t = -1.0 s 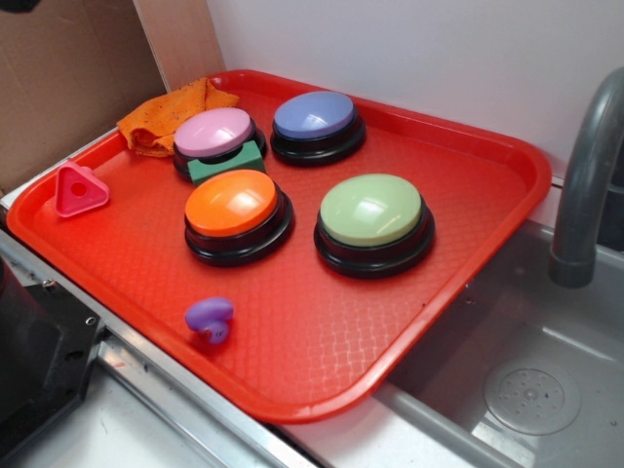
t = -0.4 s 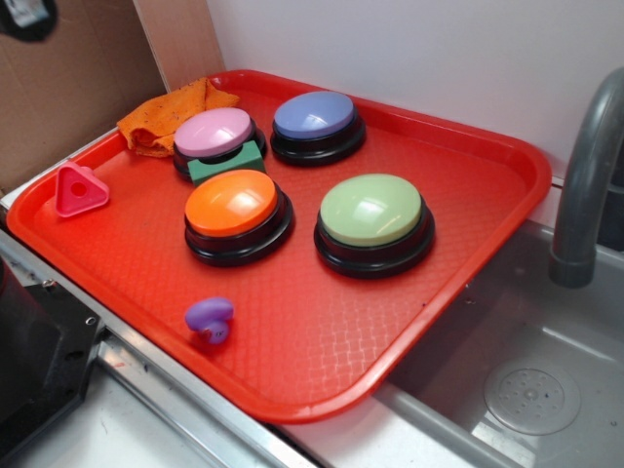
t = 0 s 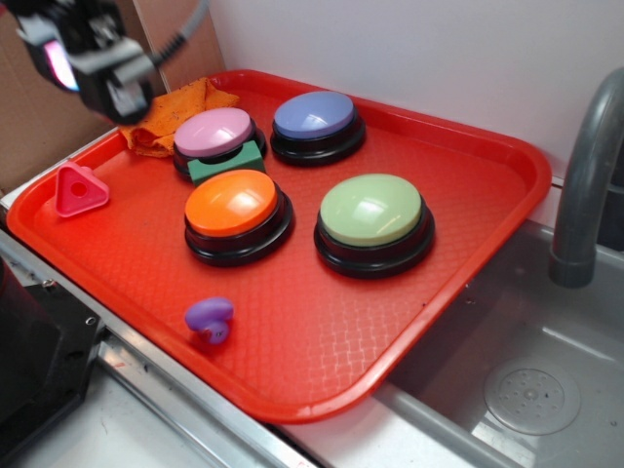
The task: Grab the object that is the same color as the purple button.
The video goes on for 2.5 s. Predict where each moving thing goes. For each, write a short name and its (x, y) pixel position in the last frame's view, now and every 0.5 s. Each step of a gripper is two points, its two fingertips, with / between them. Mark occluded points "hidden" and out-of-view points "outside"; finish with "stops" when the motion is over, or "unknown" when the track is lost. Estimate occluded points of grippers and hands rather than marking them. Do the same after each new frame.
purple rubber duck: (210, 319) (210, 319) (209, 320) (207, 321) (198, 302) (168, 207)
robot's right gripper: (89, 97)/(134, 119) (176, 225)/(224, 256) (197, 288)/(249, 325) (202, 320)/(248, 349) (202, 324)/(239, 346) (177, 221)/(210, 235)

